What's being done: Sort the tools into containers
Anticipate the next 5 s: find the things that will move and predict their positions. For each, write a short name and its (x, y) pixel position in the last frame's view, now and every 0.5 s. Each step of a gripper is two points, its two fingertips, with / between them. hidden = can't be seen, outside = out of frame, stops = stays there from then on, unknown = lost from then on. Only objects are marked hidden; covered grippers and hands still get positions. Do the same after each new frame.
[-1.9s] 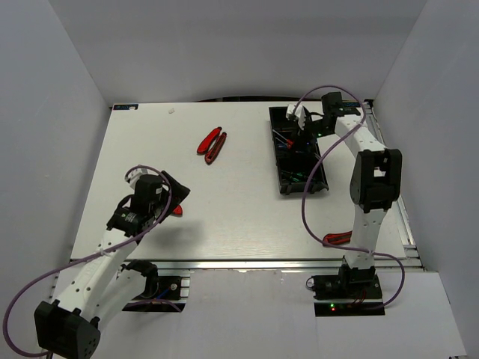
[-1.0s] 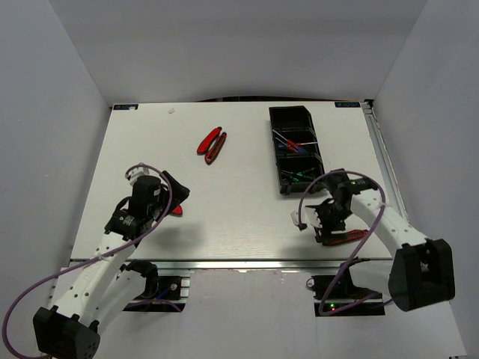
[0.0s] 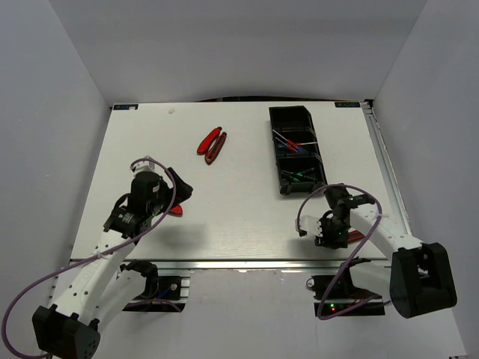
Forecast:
red and black utility knife: (344, 239) (301, 205) (271, 123) (285, 107) (288, 116) (291, 122) hidden hidden (292, 124) hidden (292, 124)
red utility knife: (165, 206) (165, 206) (165, 206) (165, 206) (165, 206) (165, 206) (164, 207) (164, 206) (170, 190) (191, 165) (211, 151)
robot's left gripper: (170, 199)/(191, 188) (171, 198)/(192, 187) (172, 196)/(191, 184) (174, 197)/(192, 183) (177, 199)/(194, 184) (171, 208)/(187, 189) (159, 216)/(172, 198) (159, 210)/(164, 204) (169, 189)/(175, 182) (201, 161)/(206, 156) (209, 152)/(214, 147)
robot's right gripper: (333, 247)/(331, 236) (291, 212)/(288, 201) (257, 124)/(260, 113) (278, 105)/(283, 97) (275, 113)/(281, 105) (276, 123)/(286, 107) (272, 152)/(278, 137) (271, 157)/(276, 141) (253, 161)/(257, 146) (222, 155)/(233, 147) (212, 161)/(223, 155)

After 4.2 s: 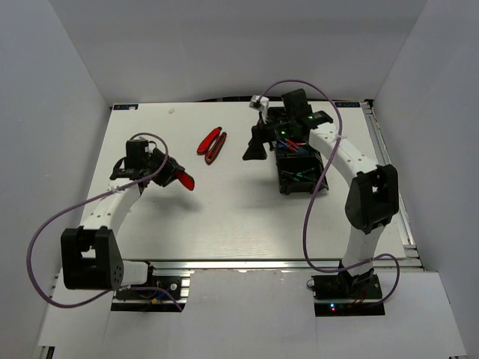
red utility knife: (177, 174) (197, 161) (212, 150) (214, 150) (230, 144) (277, 108) (280, 114) (285, 118) (287, 121) stops
robot's left gripper: (178, 175)/(183, 169) (205, 159)/(210, 153) (211, 152)/(216, 147) (212, 151)/(218, 145) (204, 143)/(219, 132) (191, 148)/(208, 139) (188, 159)/(205, 150) (193, 163)/(210, 155) (204, 155)/(218, 155) (214, 142)/(228, 145) (212, 148)/(223, 151)
robot's right gripper: (242, 158)/(248, 145) (219, 157)/(232, 150) (211, 161)/(222, 155) (214, 160)/(218, 159) (228, 157)/(230, 155) (288, 114)/(290, 110) (289, 117)/(291, 113) (286, 122)/(296, 105) (279, 133)/(285, 113) (277, 152)/(281, 135) (279, 156)/(282, 139)

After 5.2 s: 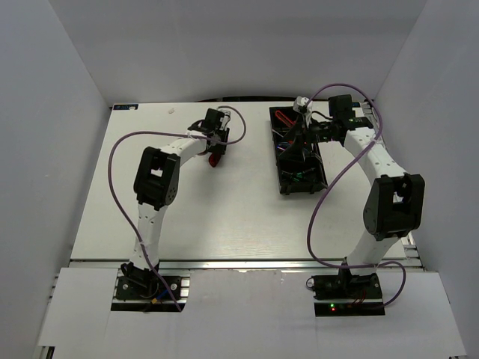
red and black utility knife: (218, 150) (227, 147) (233, 149) (235, 150) (235, 150) (255, 125) (276, 105) (284, 116) (288, 116) stops
robot's left gripper: (215, 150)/(223, 152) (225, 152)/(233, 152) (233, 151)/(240, 150) (234, 151)/(241, 149) (234, 151)/(240, 149) (227, 147)/(241, 144) (210, 151)/(225, 148) (203, 155)/(218, 151) (202, 159)/(218, 156) (200, 144)/(217, 145) (199, 135)/(215, 140)
robot's right gripper: (278, 156)/(282, 140) (267, 146)/(273, 136) (239, 128)/(251, 131) (231, 134)/(241, 139) (233, 137)/(236, 138) (241, 129)/(243, 129) (271, 93)/(273, 91) (281, 97)/(283, 94) (280, 103)/(288, 92) (273, 119)/(280, 98) (271, 162)/(273, 145)

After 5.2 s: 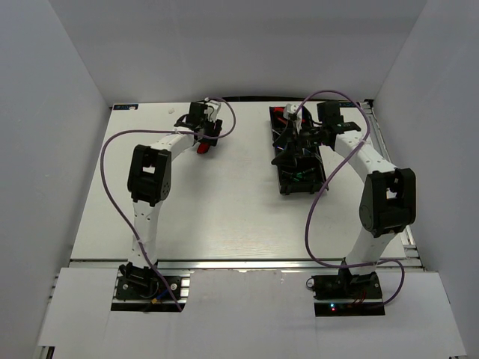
red utility knife: (210, 141) (209, 141) (219, 147) (234, 149) (239, 153) (239, 151) (252, 137) (289, 109) hidden hidden (295, 112)
robot's left gripper: (201, 136)/(215, 141) (204, 141)/(212, 143) (213, 140)/(221, 139) (233, 150)/(239, 148) (237, 153)/(244, 153) (235, 155)/(244, 156) (226, 143)/(244, 145) (215, 157)/(233, 158) (213, 157)/(231, 158) (212, 157)/(230, 157) (203, 155)/(222, 154)
robot's right gripper: (271, 162)/(273, 145) (270, 158)/(273, 142) (263, 131)/(272, 126) (237, 132)/(248, 136) (237, 139)/(245, 144) (239, 144)/(241, 146) (246, 119)/(248, 118) (278, 101)/(280, 98) (283, 110)/(285, 107) (283, 123)/(292, 109) (275, 117)/(288, 100)

